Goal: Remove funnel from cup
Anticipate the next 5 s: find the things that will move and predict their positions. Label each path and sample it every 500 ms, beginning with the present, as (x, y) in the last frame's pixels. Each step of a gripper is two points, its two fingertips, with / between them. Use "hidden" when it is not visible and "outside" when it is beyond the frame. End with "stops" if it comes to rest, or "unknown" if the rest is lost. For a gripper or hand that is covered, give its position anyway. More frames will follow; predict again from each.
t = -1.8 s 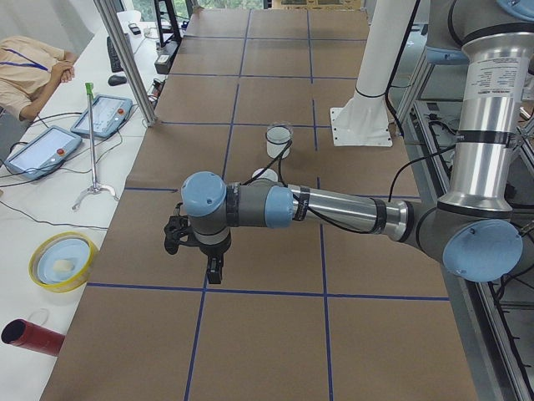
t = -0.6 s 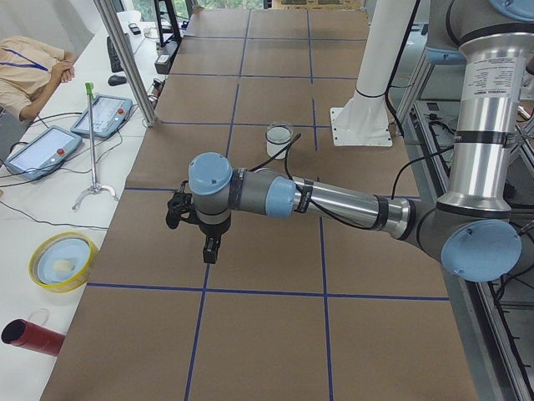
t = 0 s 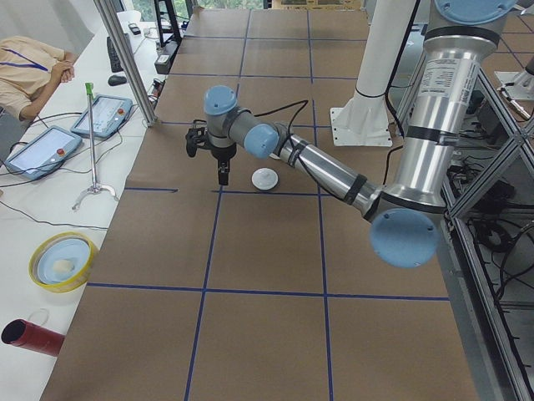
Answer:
clear glass funnel: hidden hidden (279, 132) (279, 132) (279, 132) (278, 131) (278, 130) (273, 127) (256, 117) (231, 117) (204, 124)
robot's left gripper: (224, 189)/(226, 166) (238, 152)/(238, 133) (253, 135)/(251, 119) (264, 130)/(261, 116) (269, 134)/(268, 122) (272, 132)/(271, 125) (274, 127)/(274, 126) (277, 118)/(277, 118) (262, 107)/(262, 107) (228, 104)/(228, 103) (194, 115)/(193, 114)

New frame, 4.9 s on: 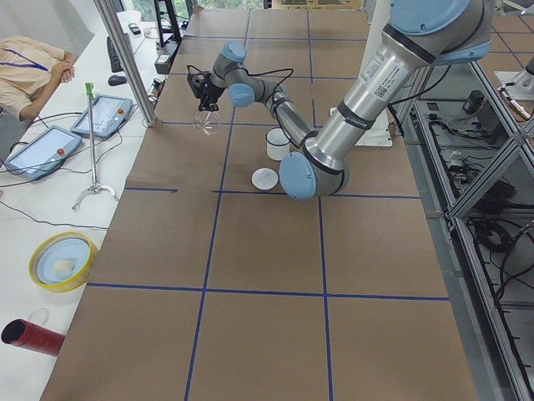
clear glass funnel: (206, 122) (197, 133) (188, 144) (188, 148) (190, 149) stops
robot's left gripper: (200, 112)/(200, 111) (176, 130)/(176, 129) (179, 137)/(178, 137) (187, 139)/(186, 138) (197, 144)/(191, 130) (220, 142)/(213, 126) (247, 155)/(243, 140) (258, 168)/(253, 154) (265, 176)/(260, 162) (268, 180)/(264, 168) (268, 180)/(264, 170)

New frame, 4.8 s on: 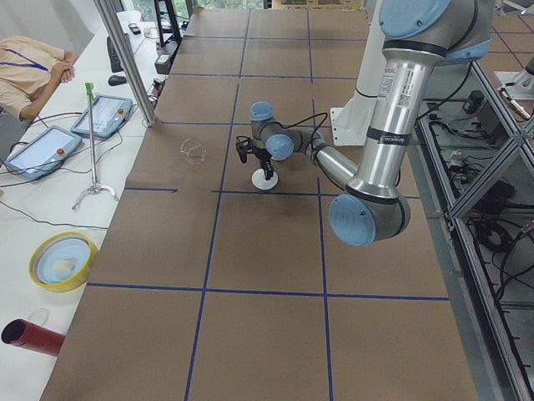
white round lid: (264, 179) (264, 171) (264, 162) (264, 154) (272, 141) (278, 131) stops
robot's left gripper: (268, 180)/(264, 169) (268, 180)/(265, 170) (267, 174)/(265, 168) (268, 153)/(266, 148) (276, 133)/(273, 128) (281, 129)/(278, 124) stops

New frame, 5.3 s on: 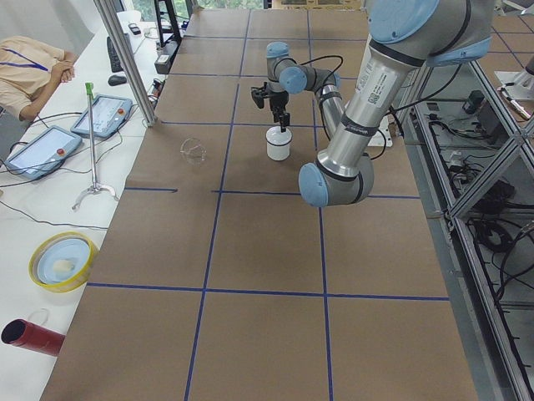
robot's left gripper: (283, 133)/(278, 125) (279, 131)/(273, 119) (245, 135)/(244, 119) (203, 171)/(209, 152) (188, 239)/(198, 212) (208, 278)/(218, 248) (214, 290)/(221, 259) (213, 289)/(218, 258) (215, 295)/(220, 264) stops

